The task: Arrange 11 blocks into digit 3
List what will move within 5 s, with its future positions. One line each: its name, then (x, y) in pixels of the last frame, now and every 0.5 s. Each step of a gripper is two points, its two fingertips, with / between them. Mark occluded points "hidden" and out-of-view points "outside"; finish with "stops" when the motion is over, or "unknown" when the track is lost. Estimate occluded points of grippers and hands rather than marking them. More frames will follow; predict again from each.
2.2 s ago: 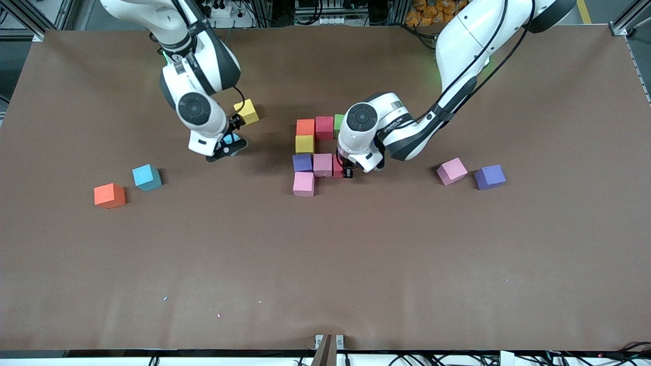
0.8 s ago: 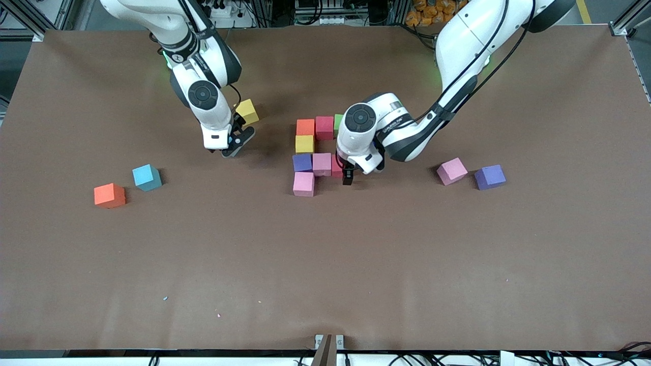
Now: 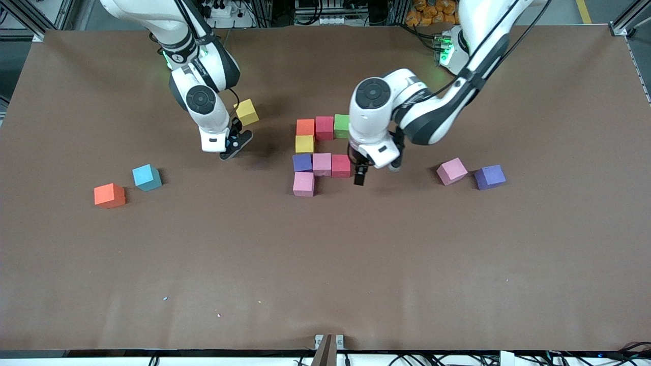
teal block: (233, 144) (235, 153) (238, 162) (265, 187) (284, 204) (293, 207) (300, 209) (302, 207) stops
pink block: (452, 171) (452, 171) (452, 171) (452, 171) (452, 171) (452, 171) (452, 171) (452, 172) (452, 172) (452, 176) (445, 187)
robot's left gripper: (358, 181)/(362, 155) (404, 185)/(419, 159) (452, 179)/(476, 158) (473, 176)/(498, 158) (457, 176)/(480, 162) (445, 178)/(467, 164) (440, 176)/(463, 163) (438, 179)/(459, 167) (442, 177)/(463, 165) (446, 180)/(460, 171) (440, 194)/(453, 182)
robot's right gripper: (220, 147)/(232, 137) (218, 155)/(231, 146) (231, 164)/(246, 159) (255, 183)/(271, 183) (275, 200)/(290, 201) (283, 209)/(298, 211) (292, 207)/(308, 208) (293, 203)/(308, 204) stops

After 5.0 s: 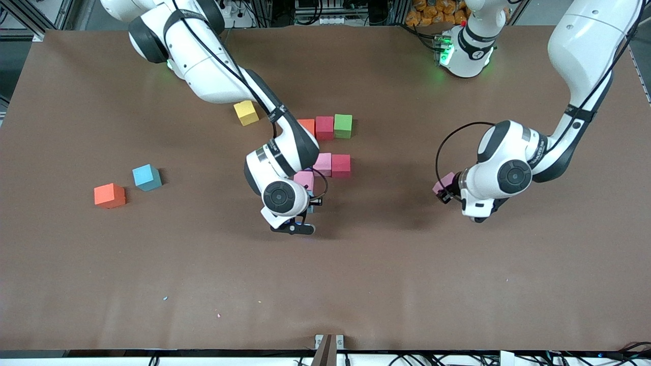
pink block: (447, 186) (427, 196) (416, 200) (405, 203) (393, 207) (381, 207) (370, 207) (358, 207) (344, 206) (342, 207) (337, 205)
robot's left gripper: (442, 192)/(454, 181) (423, 205)/(433, 191) (417, 209)/(424, 193) (401, 214)/(405, 196) (393, 216)/(396, 198) (383, 214)/(384, 196) (368, 216)/(368, 199) (357, 216)/(355, 198) (343, 214)/(340, 197) (341, 215)/(338, 198) (338, 213)/(335, 196)

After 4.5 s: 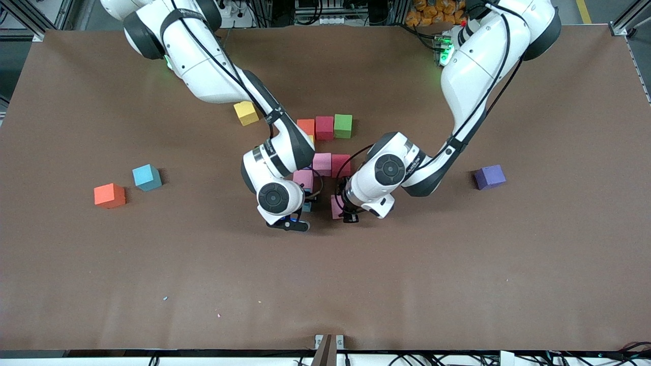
pink block: (342, 207) (337, 205) (332, 202) (326, 198) (322, 200) stops
robot's left gripper: (341, 215)/(338, 198) (338, 213)/(336, 197) (331, 210)/(329, 193) (327, 206)/(325, 189) (320, 207)/(319, 190) (320, 210)/(319, 193) (320, 210)/(319, 194) (319, 209)/(318, 193) (318, 208)/(317, 191) (321, 213)/(319, 187) (321, 205)/(321, 179)
robot's right gripper: (287, 193)/(311, 196) (286, 194)/(311, 197) (282, 194)/(308, 196) (277, 189)/(305, 191) (245, 188)/(275, 189) (174, 186)/(209, 183) (97, 175)/(138, 170) (64, 181)/(110, 175) (81, 174)/(123, 168) (83, 167)/(125, 162) (84, 167)/(125, 161)

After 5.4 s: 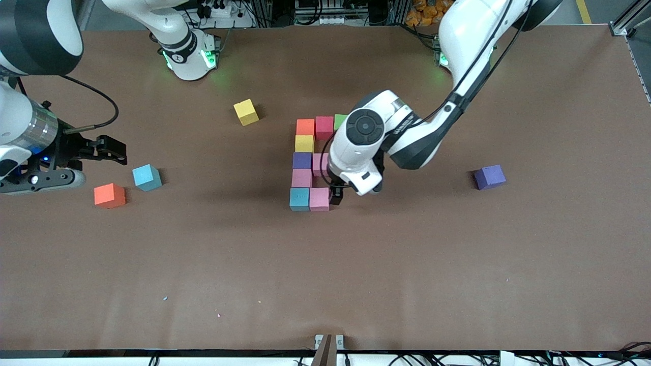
purple block: (489, 177) (489, 177) (489, 177) (489, 177) (489, 177) (489, 177) (489, 177) (488, 178) (476, 185) (442, 201) (404, 216)
robot's left gripper: (331, 197)/(334, 168) (389, 198)/(402, 169) (463, 193)/(486, 171) (496, 190)/(520, 174) (495, 188)/(518, 175) (489, 185)/(513, 174) (482, 182)/(506, 174) (478, 182)/(496, 176) (477, 188)/(492, 181) (435, 211)/(446, 197) (400, 228)/(404, 211)

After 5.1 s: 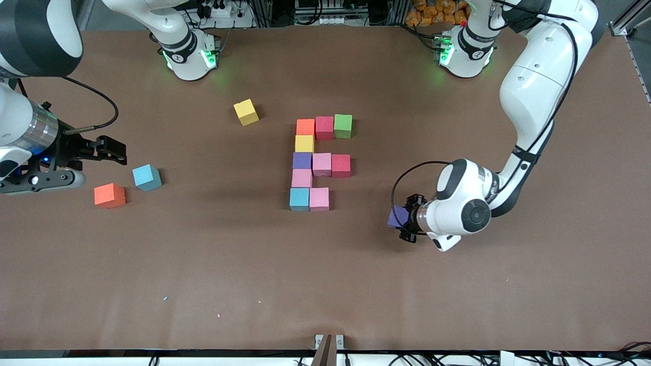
purple block: (400, 218) (372, 213) (354, 208) (347, 206) (345, 200) stops
robot's left gripper: (398, 228)/(401, 210) (373, 224)/(374, 207) (352, 218)/(354, 201) (347, 216)/(347, 199) (346, 212)/(345, 195) (344, 208)/(343, 191) stops

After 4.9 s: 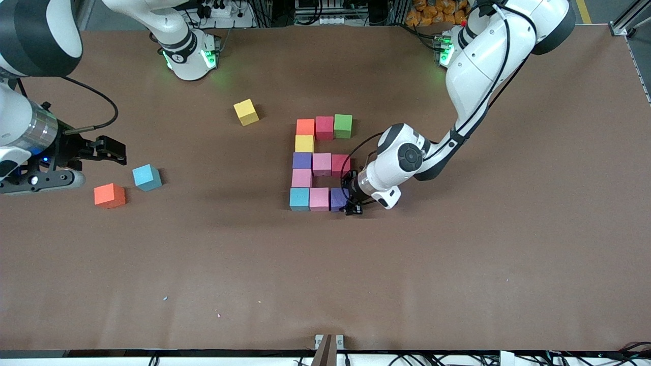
robot's left gripper: (341, 210)/(339, 193) (341, 210)/(339, 193) (341, 209)/(339, 193) (339, 208)/(338, 192) (340, 217)/(337, 191) (333, 212)/(330, 186) (334, 204)/(332, 175) (343, 192)/(342, 162) (362, 176)/(372, 146) (396, 165)/(418, 139) (431, 150)/(463, 132)
robot's right gripper: (84, 167)/(125, 161) (84, 167)/(125, 161) (84, 167)/(125, 161) (84, 167)/(125, 161) (84, 167)/(125, 161) (83, 167)/(123, 162) (80, 167)/(121, 162) (80, 166)/(120, 162) (51, 144)/(94, 140) (8, 123)/(53, 123) (5, 116)/(51, 117)

